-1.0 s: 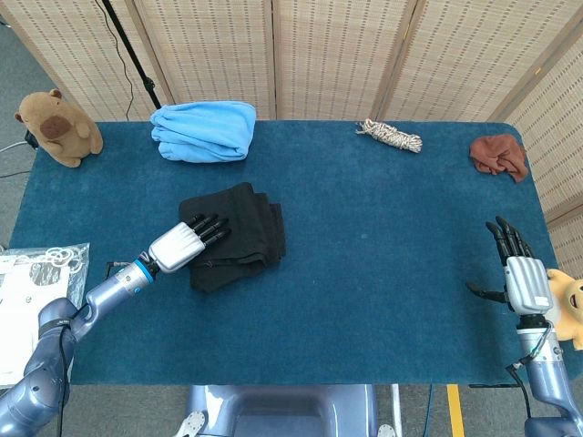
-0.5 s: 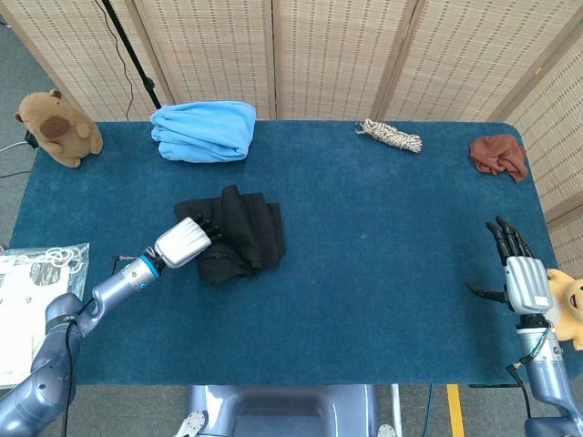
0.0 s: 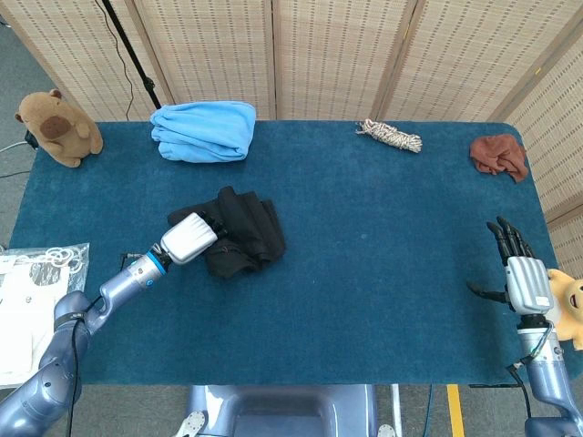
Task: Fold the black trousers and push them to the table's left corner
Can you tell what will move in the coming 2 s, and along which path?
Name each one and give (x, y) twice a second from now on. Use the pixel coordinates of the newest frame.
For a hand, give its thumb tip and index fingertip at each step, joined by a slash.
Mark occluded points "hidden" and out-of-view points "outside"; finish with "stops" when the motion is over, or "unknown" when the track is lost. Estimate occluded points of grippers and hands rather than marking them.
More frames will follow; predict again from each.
black trousers: (230, 232) (162, 241) (108, 281) (101, 305) (109, 307)
left robot hand: (221, 247)/(227, 233) (150, 253)/(157, 238) (90, 295)/(96, 280) (83, 320)/(97, 295) (93, 318)/(110, 286)
right robot hand: (467, 283)/(487, 223) (463, 286)/(481, 225) (456, 289)/(471, 228) (452, 291)/(465, 229) (464, 291)/(482, 229)

